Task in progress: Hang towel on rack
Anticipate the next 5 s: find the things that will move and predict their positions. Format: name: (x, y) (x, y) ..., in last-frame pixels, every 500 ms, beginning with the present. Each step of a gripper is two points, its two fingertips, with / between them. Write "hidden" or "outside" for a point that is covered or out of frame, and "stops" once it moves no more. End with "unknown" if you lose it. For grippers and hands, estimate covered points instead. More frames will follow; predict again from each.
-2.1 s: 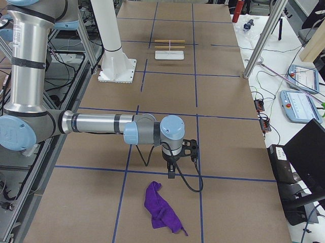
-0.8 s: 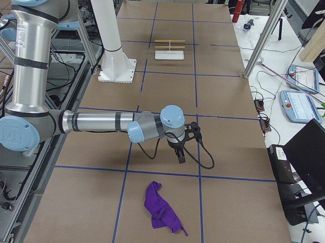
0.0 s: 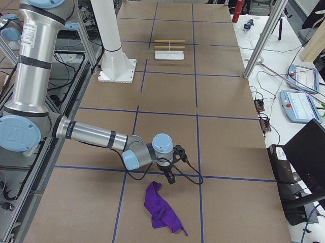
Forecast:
purple towel: (162, 209) (162, 209) (162, 209) (162, 209) (163, 204) (165, 195) (169, 171) (187, 136) (196, 105) (192, 80) (186, 70)
robot's left gripper: outside outside outside outside outside outside outside outside outside (194, 10)/(191, 11) (189, 24)/(190, 23)
robot's right gripper: (163, 167)/(170, 181) (153, 176)/(160, 188) (151, 181)/(156, 189) (150, 181)/(157, 192) (153, 183)/(156, 187) (161, 176)/(161, 177) (177, 146)/(177, 146) (196, 114)/(197, 114) (201, 80)/(201, 80) (194, 60)/(195, 60) (185, 48)/(186, 48)

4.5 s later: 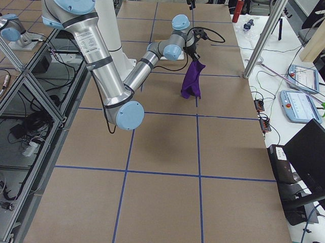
purple towel: (192, 80) (186, 70) (179, 61) (179, 56) (178, 54) (177, 54) (177, 55) (177, 55) (177, 57) (176, 58) (174, 54)
robot's left gripper: (194, 10)/(191, 11) (189, 24)/(190, 23) (185, 35)/(189, 36) (181, 44)/(185, 44) (181, 46)/(185, 47) (181, 46)/(184, 47) (180, 47)/(183, 47) (181, 47)/(181, 47) (181, 47)/(181, 47) (179, 43)/(179, 43) (174, 37)/(174, 37)
robot's right gripper: (194, 60)/(195, 60) (185, 48)/(186, 48) (181, 41)/(181, 41) (180, 37)/(180, 37) (179, 35)/(180, 35) (179, 34)/(179, 34) (179, 33)/(179, 34) (179, 34)/(179, 34) (177, 36)/(178, 36) (174, 43)/(180, 50) (182, 64)/(188, 72)

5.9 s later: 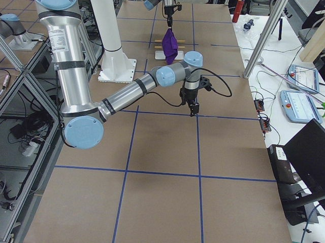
robot's left gripper: (170, 32)/(170, 32) (170, 33)/(170, 33) (172, 32)/(171, 33) (178, 18)/(175, 22) (180, 1)/(177, 6) outside/(174, 1) outside outside stops
robot's right gripper: (184, 105)/(192, 115) (181, 113)/(189, 125) (178, 127)/(184, 141) (174, 153)/(176, 170) (170, 159)/(169, 177) (171, 158)/(170, 176) stops

